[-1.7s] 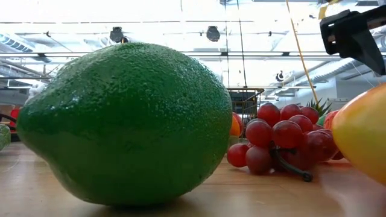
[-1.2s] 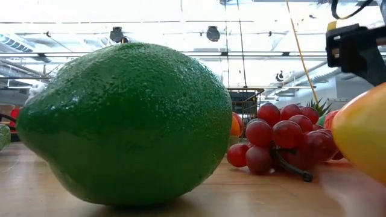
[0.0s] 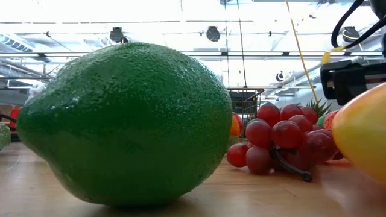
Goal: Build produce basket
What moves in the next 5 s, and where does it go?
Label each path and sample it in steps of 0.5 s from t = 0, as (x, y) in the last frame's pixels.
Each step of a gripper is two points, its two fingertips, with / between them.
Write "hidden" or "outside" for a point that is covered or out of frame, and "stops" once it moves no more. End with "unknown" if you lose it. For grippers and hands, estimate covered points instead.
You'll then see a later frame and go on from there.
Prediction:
dark red round fruit: hidden (378, 104) (363, 56) hidden hidden hidden hidden hidden hidden hidden hidden
robot's right gripper: outside/(363, 110) outside/(361, 114) outside/(339, 60) outside outside outside outside outside outside outside outside

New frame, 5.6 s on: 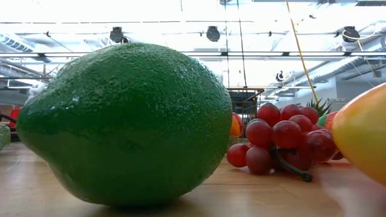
dark red round fruit: hidden hidden hidden hidden hidden hidden (207, 41) (215, 59) (224, 77) (231, 90) (232, 113)
robot's left gripper: outside outside outside outside outside outside outside (140, 5)/outside (140, 5)/outside (140, 1)/outside outside
robot's right gripper: outside outside outside outside outside outside (199, 7)/(209, 31) (210, 55)/(225, 74) (219, 74)/(235, 91) (222, 74)/(238, 91) (225, 69)/(239, 85)

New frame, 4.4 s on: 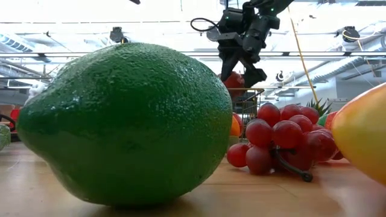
dark red round fruit: (231, 85) (232, 108) (233, 122) stops
robot's left gripper: (140, 3)/outside outside outside outside outside (56, 41)/(74, 37) (47, 73)/(63, 73) (51, 86)/(65, 86) (54, 87)/(68, 87) (54, 89)/(67, 89) (61, 89)/(62, 89)
robot's right gripper: (222, 74)/(237, 91) (225, 70)/(239, 87) (228, 50)/(240, 68) (237, 19)/(247, 44) outside/(263, 28) outside/(289, 11) outside/(289, 6) outside/(287, 9) outside/(284, 10) outside/(281, 8) outside/(281, 8)

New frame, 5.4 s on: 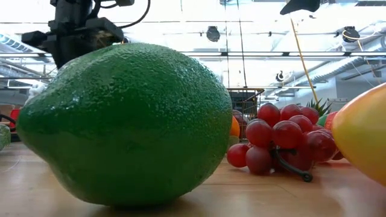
green pear: hidden (126, 49) (163, 7) hidden hidden hidden hidden (206, 23) hidden hidden hidden
robot's left gripper: (69, 82)/(69, 82) (107, 29)/(108, 29) outside outside outside outside outside (191, 24)/(192, 23) (183, 60)/(184, 59) (188, 84)/(188, 84) (191, 94)/(192, 94)
robot's right gripper: outside/(280, 10) outside/(279, 16) outside/(279, 18) outside/(277, 18) outside/(275, 17) outside/(274, 16) outside/(277, 14) outside/(272, 11) stops

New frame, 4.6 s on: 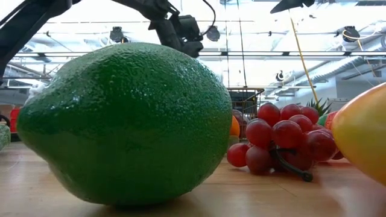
robot's left gripper: (188, 86)/(189, 85) (190, 96)/(191, 96) (185, 102)/(191, 99) (183, 61)/(190, 55) (140, 16)/(144, 13) outside outside outside outside outside outside
robot's right gripper: outside/(271, 13) outside/(270, 12) outside/(270, 12) outside/(266, 9) outside/(268, 1) outside outside outside outside outside outside

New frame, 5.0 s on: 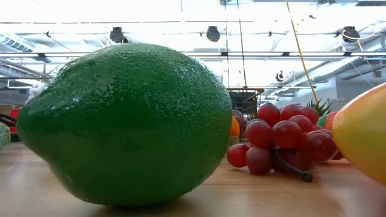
yellow-green oval fruit: hidden hidden (42, 19) (136, 3) hidden hidden hidden hidden hidden hidden hidden
robot's right gripper: outside outside outside outside outside outside outside outside outside/(266, 2) outside/(266, 1) outside

